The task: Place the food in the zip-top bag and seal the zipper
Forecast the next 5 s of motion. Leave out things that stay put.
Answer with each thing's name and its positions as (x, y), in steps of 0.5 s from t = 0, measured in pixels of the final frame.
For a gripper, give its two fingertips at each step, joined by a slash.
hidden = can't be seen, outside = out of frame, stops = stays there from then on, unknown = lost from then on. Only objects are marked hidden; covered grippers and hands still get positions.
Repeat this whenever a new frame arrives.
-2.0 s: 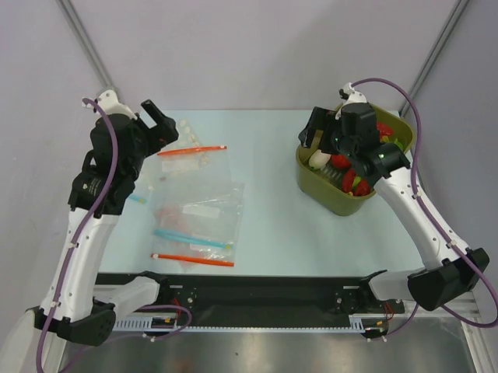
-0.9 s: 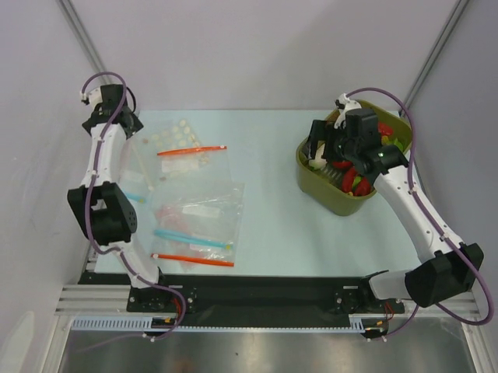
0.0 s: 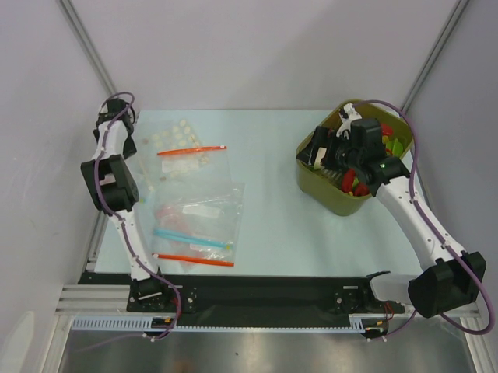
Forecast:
clear zip-top bag with pink zipper and dots: hidden hidden hidden hidden (177, 155) (257, 184) (270, 181) (268, 174) (266, 169) stops
robot's left gripper: (104, 160)/(123, 157) (114, 166)/(126, 164) (120, 167)/(120, 167) (116, 154)/(116, 154) (160, 130)/(160, 130) (260, 165)/(260, 165) (279, 168)/(279, 167) (283, 161)/(283, 161) (286, 152)/(286, 152) stops
robot's right gripper: (298, 155)/(321, 160) (297, 160)/(319, 165) (296, 159)/(317, 165) (294, 161)/(314, 166) (291, 162)/(311, 165) (291, 168)/(311, 170) (293, 179)/(312, 180) (286, 193)/(304, 186) (283, 185)/(301, 179) (285, 179)/(306, 171) (286, 176)/(303, 166)

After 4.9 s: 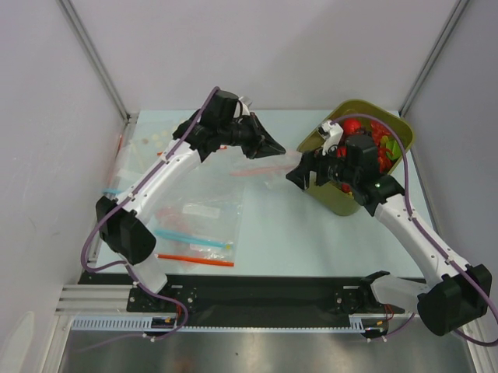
clear zip-top bag with pink zipper and dots: (267, 169) (271, 170) (282, 176) (295, 180) (294, 182) (290, 184) (283, 186) (265, 188) (241, 183) (239, 176) (253, 175)
robot's left gripper: (283, 151)/(284, 151) (283, 149)/(283, 149) (279, 152)/(286, 145) (244, 143)/(265, 137) (218, 145)/(240, 159) (230, 156)/(241, 179) (239, 163)/(248, 185) (233, 170)/(241, 182) (230, 165)/(230, 165) (239, 146)/(240, 146) (260, 142)/(262, 142)
robot's right gripper: (287, 175)/(304, 166) (290, 171)/(296, 167) (287, 169)/(287, 169) (286, 147)/(286, 147) (281, 146)/(281, 146) (276, 151)/(276, 151) (265, 157)/(265, 157) (241, 158)/(241, 158) (238, 138)/(245, 147) (271, 146)/(281, 151) (260, 168)/(273, 168)

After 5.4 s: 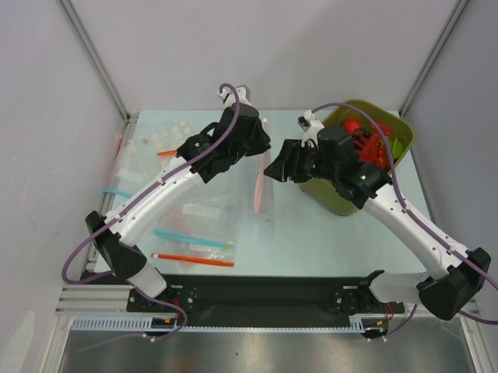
clear zip-top bag with pink zipper and dots: (264, 173) (267, 184) (266, 199) (266, 200) (266, 200) (266, 200) (266, 200) (266, 200) (265, 192) (268, 183) (273, 182)
robot's left gripper: (266, 139)/(268, 138) (269, 138)/(271, 137) (245, 164)/(273, 160) (221, 173)/(246, 166) (209, 177)/(234, 170) (202, 186)/(228, 183) (201, 188)/(227, 186) (203, 188)/(229, 188) (211, 190)/(235, 190) (230, 182)/(253, 182) (244, 170)/(262, 169)
robot's right gripper: (264, 172)/(277, 171) (268, 171)/(281, 170) (293, 182)/(307, 182) (287, 193)/(307, 195) (261, 197)/(282, 199) (265, 198)/(283, 200) (272, 201)/(286, 203) (285, 206)/(285, 206) (281, 194)/(281, 194) (269, 174)/(269, 174) (266, 173)/(266, 173)

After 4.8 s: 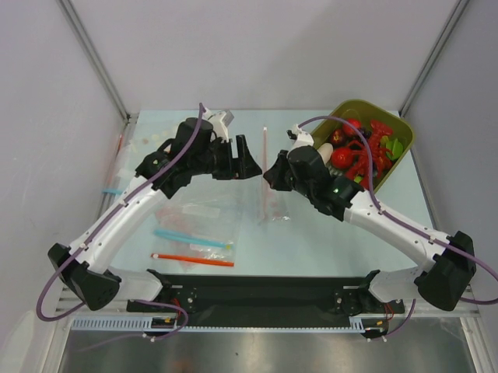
clear zip-top bag with pink zipper and dots: (273, 183) (273, 181) (274, 179) (269, 175) (262, 166) (265, 165) (273, 172) (270, 172) (228, 168) (206, 173) (221, 191)
robot's left gripper: (241, 171)/(261, 171) (249, 174)/(266, 174) (254, 178)/(265, 179) (260, 164)/(260, 164) (260, 163)/(260, 163) (255, 162)/(259, 163) (258, 153)/(264, 155) (259, 155)/(259, 155) (223, 139)/(223, 139) (197, 138)/(197, 138) (226, 176)/(226, 176)
robot's right gripper: (266, 174)/(266, 174) (266, 171)/(266, 171) (268, 170)/(268, 170) (271, 167)/(271, 167) (276, 158)/(284, 159) (273, 155)/(273, 155) (270, 156)/(270, 156) (272, 155)/(272, 155) (257, 148)/(257, 148) (223, 147)/(223, 147) (250, 181)/(253, 181)

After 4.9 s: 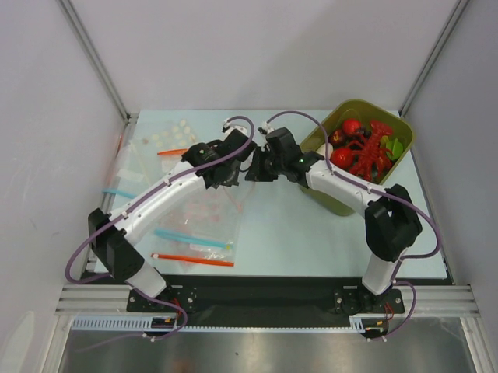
clear zip-top bag with pink zipper and dots: (220, 192) (224, 188) (227, 183) (231, 175) (237, 170) (242, 165) (223, 163) (203, 177) (209, 184) (217, 180) (222, 177)
robot's left gripper: (224, 177)/(224, 177) (228, 171)/(228, 171) (233, 169)/(233, 169) (240, 161)/(240, 161) (235, 159)/(235, 159) (215, 151)/(215, 151) (189, 132)/(189, 132) (186, 158)/(186, 158) (209, 168)/(209, 168) (217, 169)/(217, 169) (225, 164)/(225, 164)
robot's right gripper: (246, 178)/(248, 178) (256, 179)/(267, 179) (258, 174)/(263, 174) (255, 173)/(274, 173) (255, 161)/(268, 162) (271, 169)/(285, 171) (236, 160)/(248, 160) (226, 167)/(243, 167) (242, 172)/(263, 173) (274, 149)/(298, 152) (326, 136)/(351, 147)

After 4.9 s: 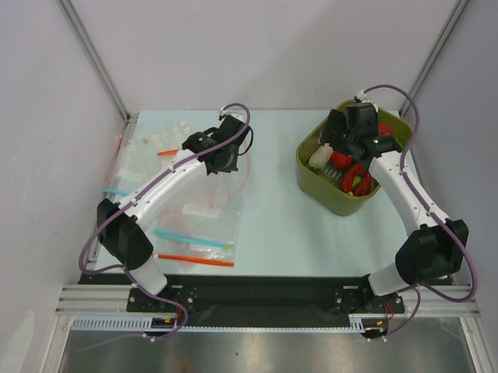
clear zip-top bag with pink zipper and dots: (222, 177) (224, 175) (226, 173) (228, 171) (229, 169) stops
red toy lobster: (367, 155) (367, 155) (367, 155) (367, 155) (367, 155) (368, 157) (370, 161) (368, 162) (362, 160) (362, 163) (362, 165)
robot's left gripper: (224, 165)/(224, 165) (227, 163)/(227, 163) (231, 161)/(231, 161) (234, 159)/(234, 159) stops
robot's right gripper: (321, 138)/(345, 148) (337, 135)/(360, 148) (345, 138)/(371, 148) (354, 141)/(380, 150) (349, 135)/(375, 143) (352, 148)/(378, 153) (371, 150)/(372, 151) (369, 144)/(369, 144) (367, 145)/(368, 146) (370, 150)/(377, 154) (365, 152)/(386, 163)

